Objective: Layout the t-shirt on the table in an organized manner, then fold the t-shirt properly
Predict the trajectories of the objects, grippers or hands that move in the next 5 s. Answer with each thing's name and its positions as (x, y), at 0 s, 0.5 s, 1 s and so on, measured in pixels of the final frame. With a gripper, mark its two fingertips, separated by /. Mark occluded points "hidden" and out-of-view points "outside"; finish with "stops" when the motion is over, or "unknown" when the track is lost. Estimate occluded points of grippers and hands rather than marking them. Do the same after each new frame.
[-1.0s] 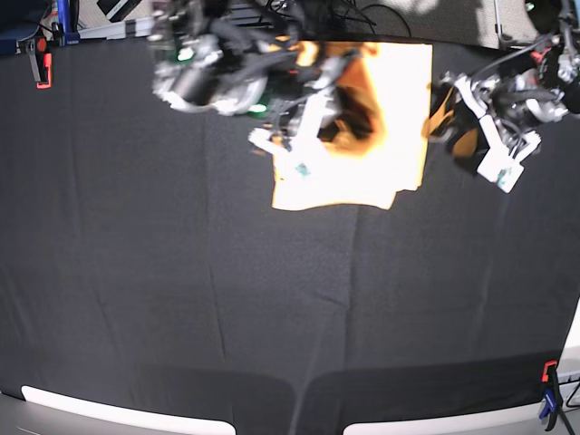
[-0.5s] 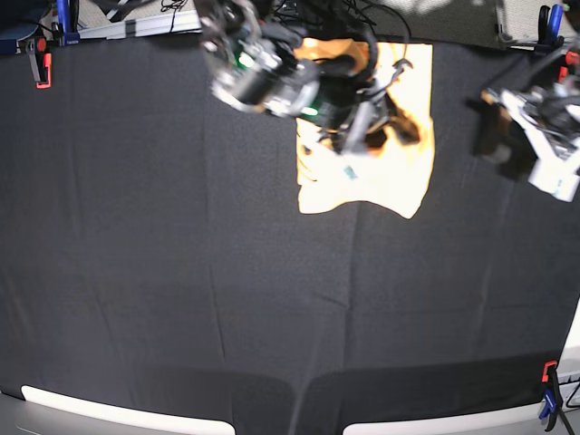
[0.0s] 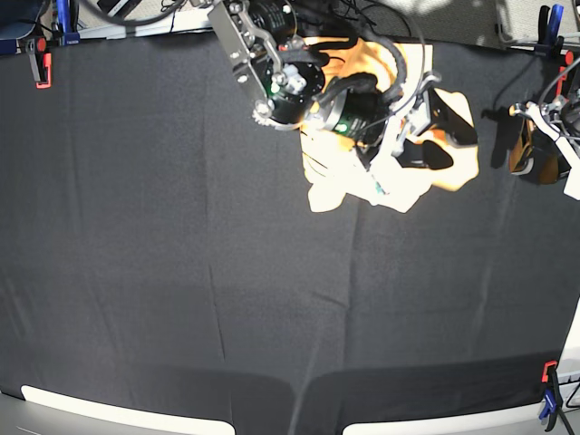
orange t-shirt: (382, 124) (382, 124) (382, 124) (382, 123) (383, 122) (389, 117) (389, 113) (378, 139) (367, 165) (367, 170) (372, 150)
robot's left gripper: (535, 179)/(511, 169) (495, 174)/(474, 159) (395, 138)/(377, 119) (363, 135)/(342, 117) (461, 101)/(461, 101) (493, 70)/(472, 60) (460, 76)/(455, 73) (427, 85)/(427, 85) (423, 169)/(422, 169) (448, 199)/(447, 199) (464, 128)/(464, 128)
robot's right gripper: (497, 131)/(480, 157) (389, 217)/(361, 241) (211, 230)/(183, 241) (200, 218)/(173, 228) (210, 218)/(184, 229) (214, 216)/(187, 228) (272, 204)/(260, 214) (303, 210)/(303, 211) (294, 220)/(294, 220) (299, 201)/(299, 201) (321, 122)/(320, 122)

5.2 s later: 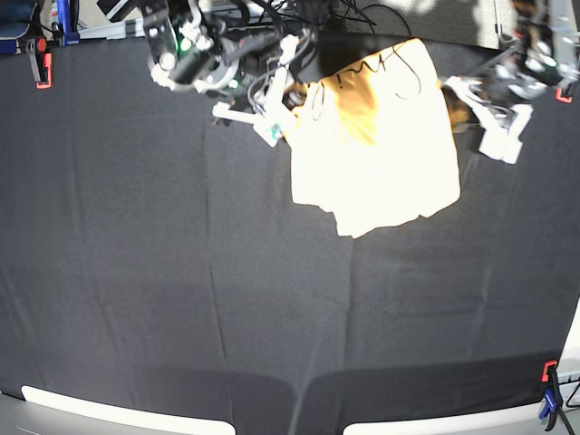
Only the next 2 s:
robot's left gripper: (445, 131)/(445, 131) (434, 175)/(434, 175) (458, 139)/(458, 139) (478, 17)/(478, 17) outside
robot's right gripper: (324, 98)/(324, 99) (289, 112)/(289, 112) (190, 98)/(189, 98) outside outside

